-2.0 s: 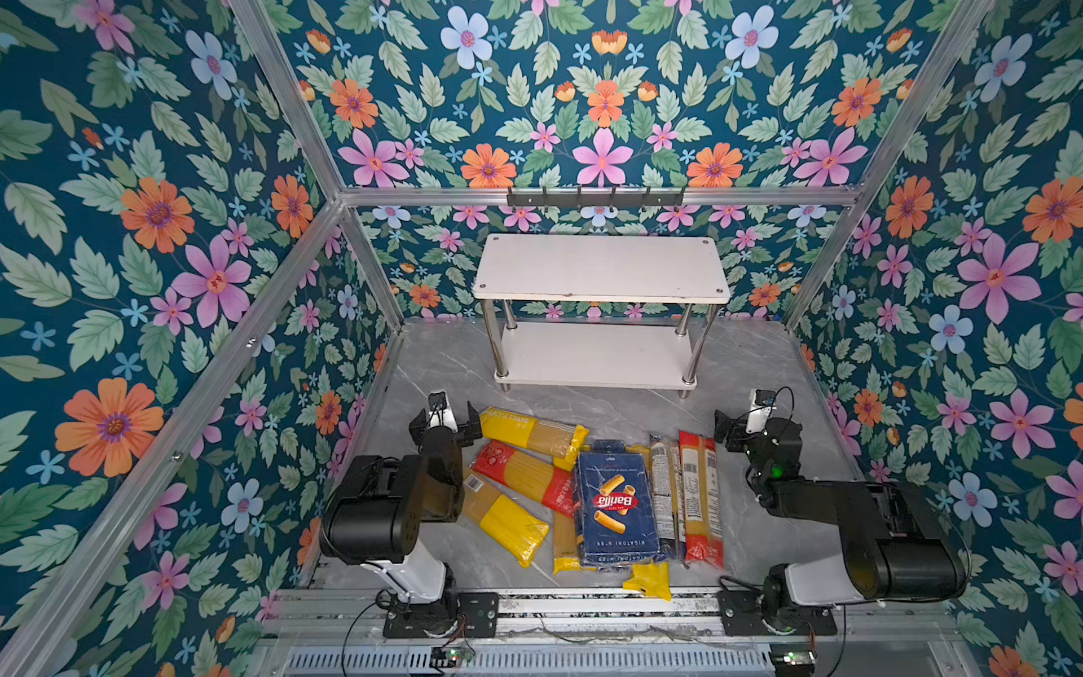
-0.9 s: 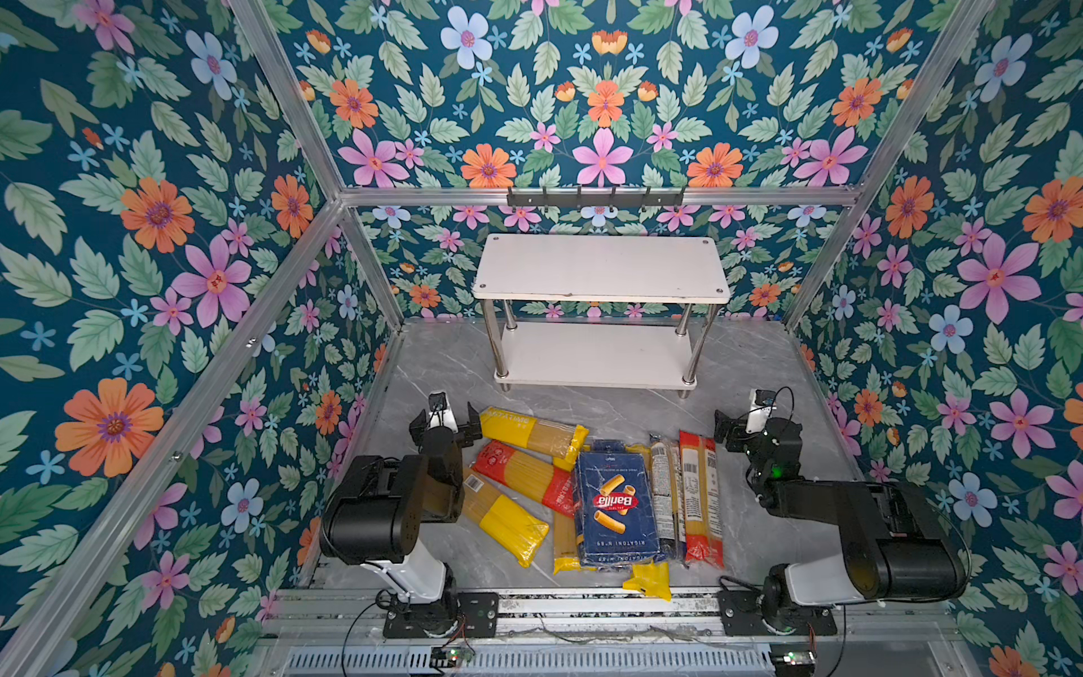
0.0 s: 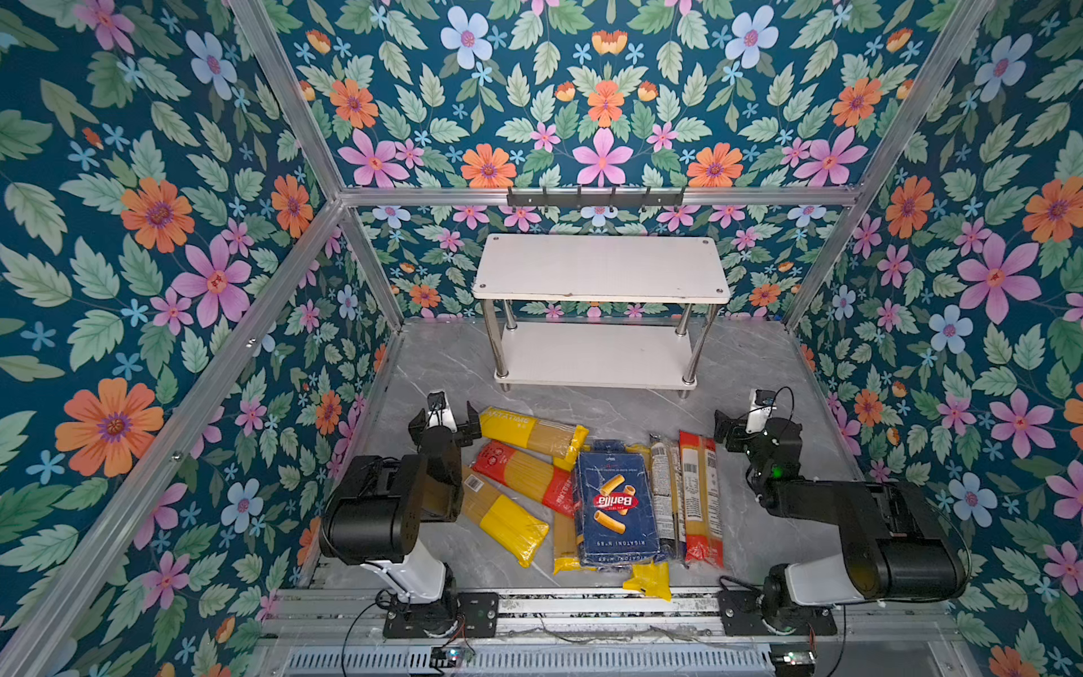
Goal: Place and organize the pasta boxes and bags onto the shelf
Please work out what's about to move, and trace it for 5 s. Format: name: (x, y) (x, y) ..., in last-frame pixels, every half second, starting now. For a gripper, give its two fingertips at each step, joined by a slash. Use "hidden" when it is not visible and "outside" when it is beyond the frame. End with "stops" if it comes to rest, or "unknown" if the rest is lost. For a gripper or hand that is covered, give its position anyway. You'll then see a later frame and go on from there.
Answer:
robot's left gripper: (421, 410)/(464, 403) (425, 409)/(467, 403) (426, 387)/(467, 379) (497, 406)/(539, 405) (538, 456)/(576, 460) (554, 483)/(584, 486) (557, 494)/(584, 496) (566, 496)/(579, 497) (571, 494)/(581, 493) (560, 493)/(575, 492) (521, 489)/(554, 486)
robot's right gripper: (718, 412)/(759, 415) (718, 412)/(758, 415) (723, 380)/(765, 391) (673, 434)/(708, 446) (641, 490)/(673, 502) (633, 495)/(662, 509) (622, 502)/(652, 515) (616, 501)/(645, 514) (609, 498)/(636, 510) (606, 494)/(621, 502) (608, 486)/(620, 492)

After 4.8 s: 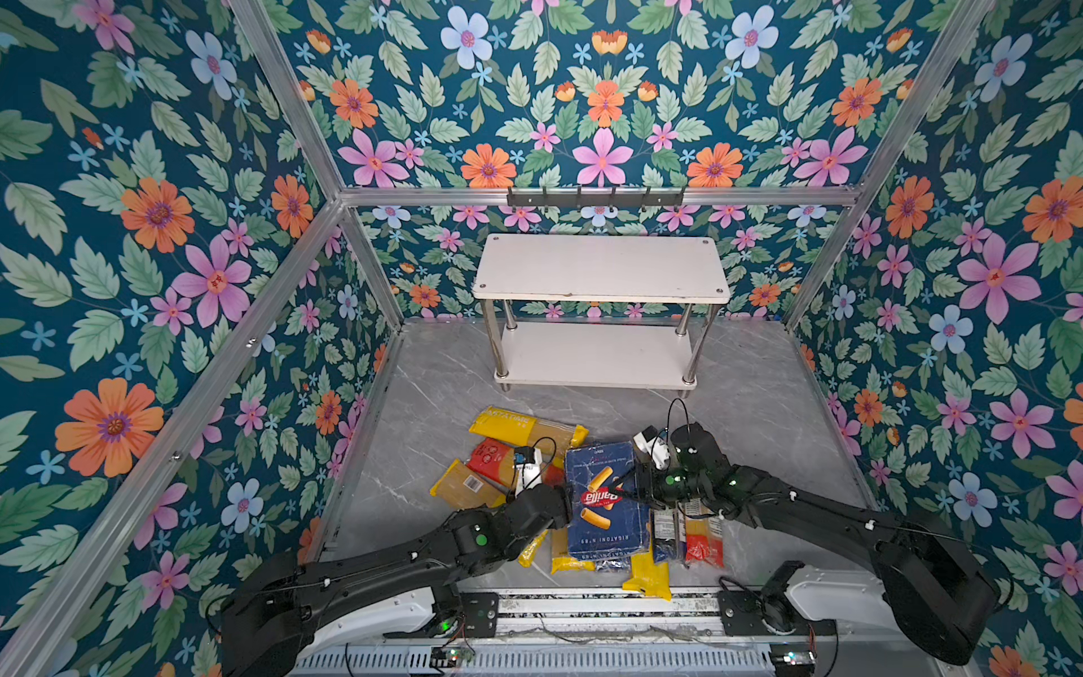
blue Barilla rigatoni box: (606, 499) (601, 477) (603, 445) (604, 376) (599, 307) (613, 288) (626, 269) (636, 257) stops
robot's left gripper: (542, 490)/(569, 487) (498, 487)/(535, 481) (485, 467)/(534, 461) (471, 430)/(520, 422) (477, 382)/(525, 376) (485, 372)/(531, 367) (492, 370)/(537, 365) (499, 369)/(542, 364) (504, 368)/(547, 363) (500, 372)/(544, 367) (491, 376)/(536, 372)
robot's right gripper: (609, 488)/(620, 493) (604, 473)/(615, 478) (606, 435)/(617, 440) (620, 365)/(631, 371) (596, 266)/(606, 274) (643, 233)/(650, 244) (650, 239)/(657, 254) (653, 231)/(665, 256) (667, 234)/(683, 257) (679, 252)/(704, 273) (684, 313)/(724, 323)

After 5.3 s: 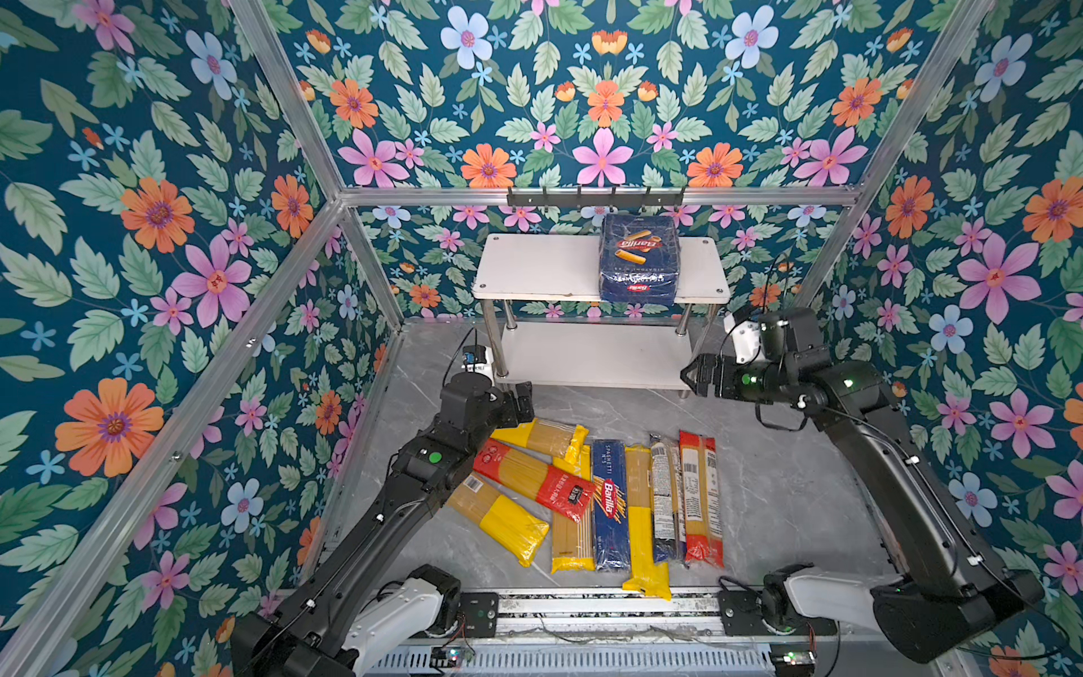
robot's left gripper: (485, 388)/(530, 385) (482, 428)/(524, 423) (492, 445)/(532, 439) (517, 437)/(556, 435) (549, 430)/(588, 436) (536, 439)/(576, 445) (531, 447)/(571, 454) (530, 448)/(571, 453) (525, 438)/(567, 442) (522, 434)/(565, 438) (517, 435)/(560, 437)
robot's right gripper: (683, 375)/(726, 380) (674, 451)/(717, 453) (684, 488)/(727, 497) (690, 509)/(737, 521) (690, 512)/(736, 526) (683, 511)/(728, 526) (682, 525)/(727, 544) (680, 530)/(722, 545) (673, 528)/(712, 538) stops

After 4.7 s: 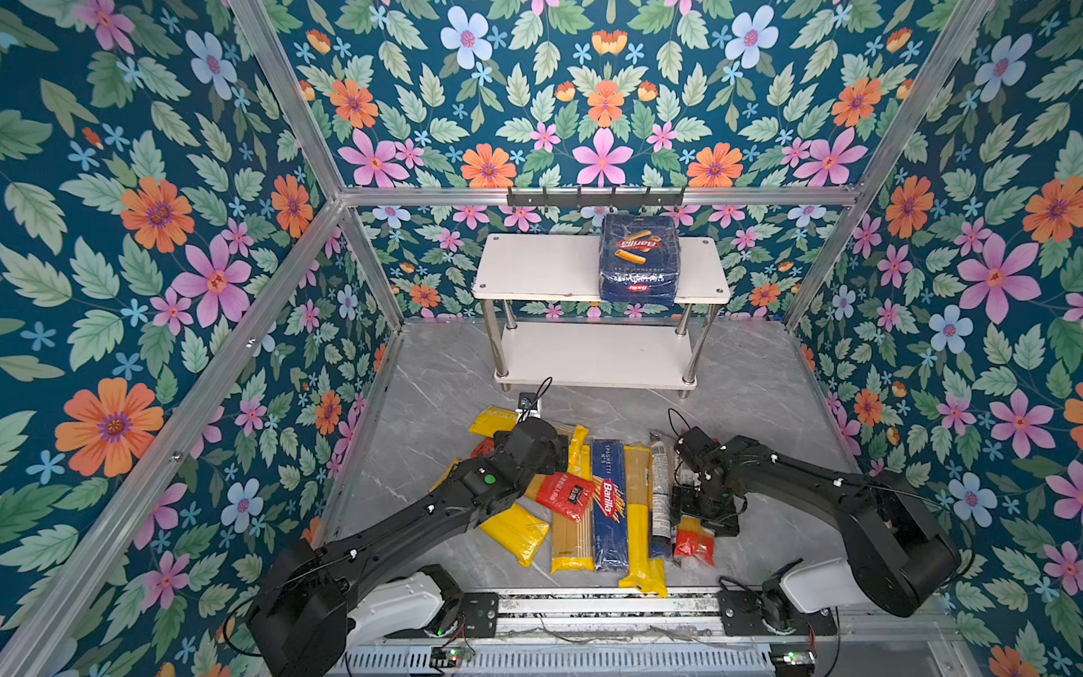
red-ended spaghetti bag with white label: (696, 496) (696, 495) (701, 491) (705, 487) (720, 466) (741, 434) (761, 401) (753, 335) (727, 271) (712, 262) (701, 265)
robot's left gripper: (519, 435)/(562, 438) (517, 438)/(560, 440) (513, 436)/(557, 438) (517, 428)/(560, 430) (522, 425)/(564, 428) (529, 418)/(572, 422) (534, 410)/(576, 415) (531, 402)/(575, 407) (524, 397)/(569, 401) (518, 397)/(564, 401) (513, 400)/(559, 405)
robot's right gripper: (674, 527)/(714, 538) (677, 527)/(715, 539) (682, 525)/(700, 532) (693, 512)/(708, 518) (710, 501)/(723, 506) (731, 480)/(744, 484) (748, 429)/(763, 433) (742, 368)/(757, 370) (724, 304)/(737, 305) (704, 275)/(717, 277) (687, 268)/(725, 275)

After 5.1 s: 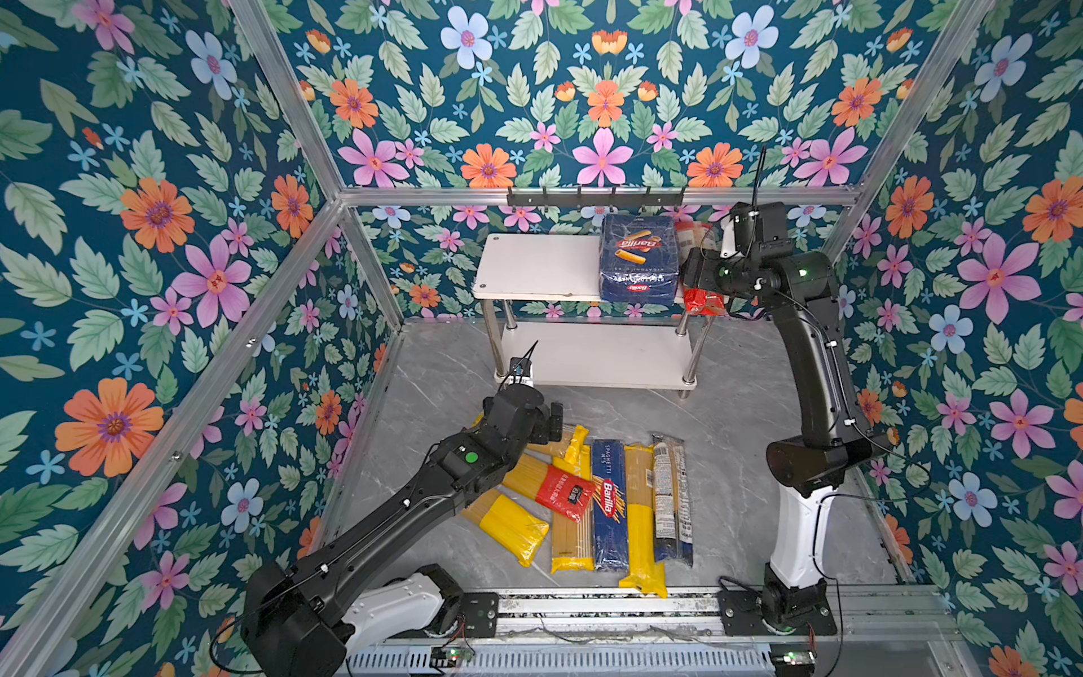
robot's left gripper: (512, 400)/(557, 405) (505, 406)/(552, 410) (499, 416)/(546, 418) (494, 437)/(539, 435) (485, 462)/(528, 455) (479, 477)/(522, 468) (472, 481)/(512, 469) (468, 483)/(508, 469) (467, 486)/(506, 469) (462, 513)/(497, 490) (479, 515)/(517, 494)
robot's right gripper: (686, 267)/(727, 276) (702, 274)/(752, 283) (726, 325)/(778, 334) (727, 390)/(777, 401) (714, 431)/(759, 444) (685, 435)/(728, 444) (642, 435)/(685, 438) (617, 435)/(660, 435) (618, 442)/(660, 441) (622, 445)/(664, 443) (627, 451)/(668, 448)

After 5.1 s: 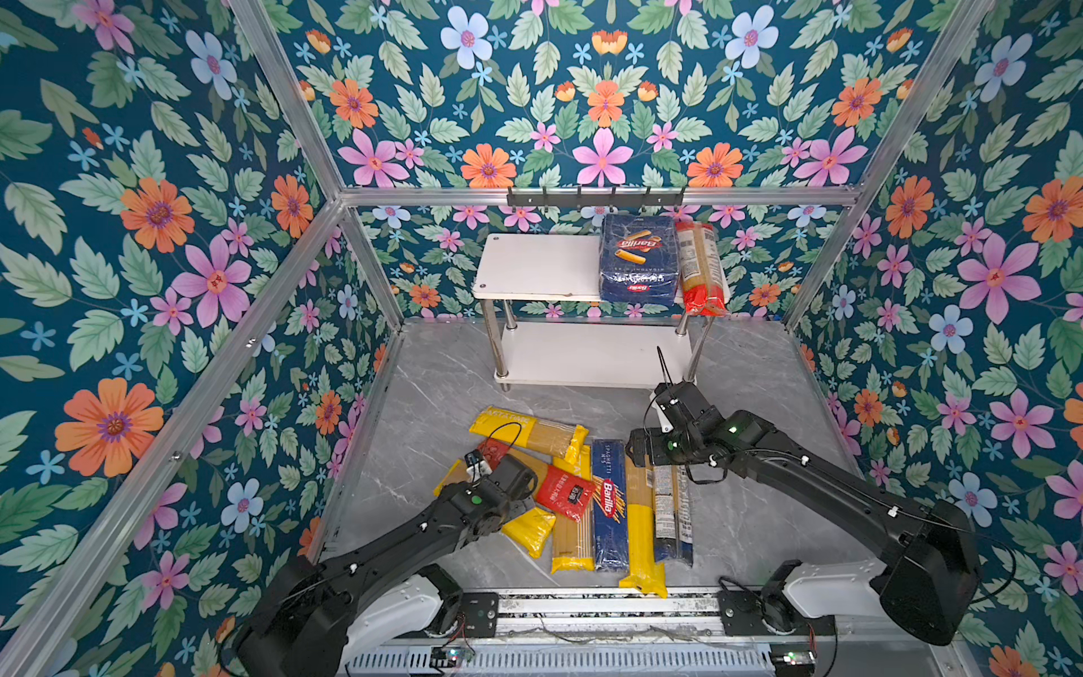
yellow spaghetti bag: (496, 508) (496, 508) (496, 508) (498, 503) (495, 499) (491, 496) (491, 496) (489, 498) (496, 507) (505, 495) (511, 471)
robot's left gripper: (484, 515)/(523, 495) (490, 523)/(528, 504) (492, 524)/(531, 506) (494, 520)/(530, 505) (485, 510)/(510, 495) (479, 516)/(515, 497) (485, 529)/(526, 509) (475, 516)/(509, 502) (501, 517)/(511, 512) (503, 510)/(515, 506) (501, 463)/(516, 461)
robot's right gripper: (628, 450)/(669, 448) (638, 448)/(679, 446) (648, 454)/(690, 453) (653, 451)/(695, 451) (653, 449)/(695, 450) (653, 450)/(695, 451) (655, 453)/(697, 454) (660, 454)/(702, 455) (659, 452)/(701, 453) (657, 450)/(697, 451) (657, 439)/(698, 441)

